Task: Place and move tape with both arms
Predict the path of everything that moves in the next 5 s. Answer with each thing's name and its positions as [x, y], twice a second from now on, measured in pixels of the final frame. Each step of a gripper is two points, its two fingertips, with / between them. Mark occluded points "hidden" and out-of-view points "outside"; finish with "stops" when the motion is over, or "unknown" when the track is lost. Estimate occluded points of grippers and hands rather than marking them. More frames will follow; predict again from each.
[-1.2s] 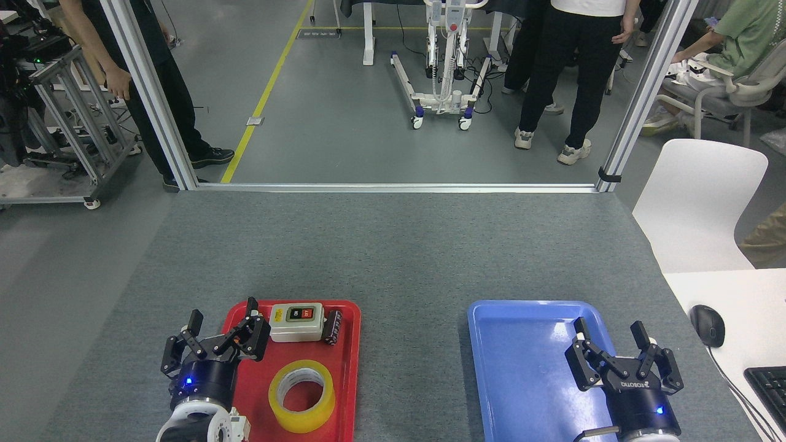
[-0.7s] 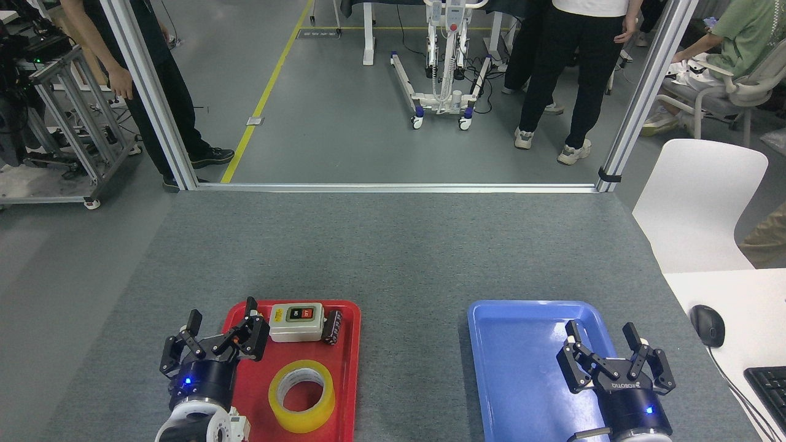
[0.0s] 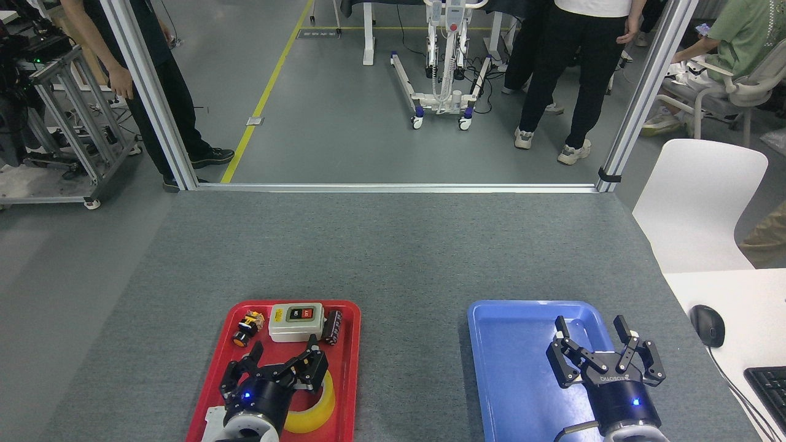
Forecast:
yellow tape roll: [302, 395] [302, 395] [302, 395] [302, 395] [305, 384] [352, 353] [405, 361] [427, 384] [431, 393] stops
robot's left gripper: [259, 347]/[308, 339] [291, 369]/[340, 365] [295, 382]/[343, 383] [313, 383]/[340, 384] [330, 385]/[330, 385] [362, 344]/[362, 344] [448, 375]/[448, 375] [440, 385]/[461, 405] [444, 365]/[470, 388] [318, 304]/[366, 320] [238, 294]/[289, 289]
robot's right gripper: [613, 316]/[558, 318] [613, 315]/[559, 316] [609, 315]/[555, 316] [608, 317]/[554, 318] [608, 318]/[554, 319] [608, 318]/[554, 319] [612, 319]/[558, 320] [607, 321]/[554, 322] [604, 322]/[551, 323] [529, 340]/[482, 350] [471, 351]/[427, 363]

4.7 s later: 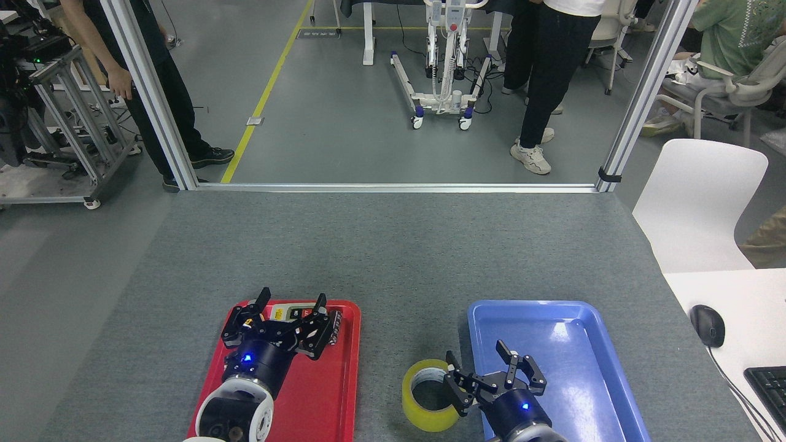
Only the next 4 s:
yellow tape roll: [432, 395] [432, 395] [432, 395] [423, 390] [472, 355] [547, 387] [560, 387] stops
robot's left gripper: [269, 292]/[318, 296] [241, 294]/[292, 287] [251, 299]/[302, 293] [255, 310]/[305, 304] stops
robot's right gripper: [493, 342]/[448, 353] [468, 356]/[425, 370] [443, 366]/[435, 369] [438, 370]/[438, 370] [487, 338]/[487, 338] [570, 375]/[570, 375] [617, 382]/[566, 380] [619, 327]/[566, 328] [624, 313]/[569, 315]

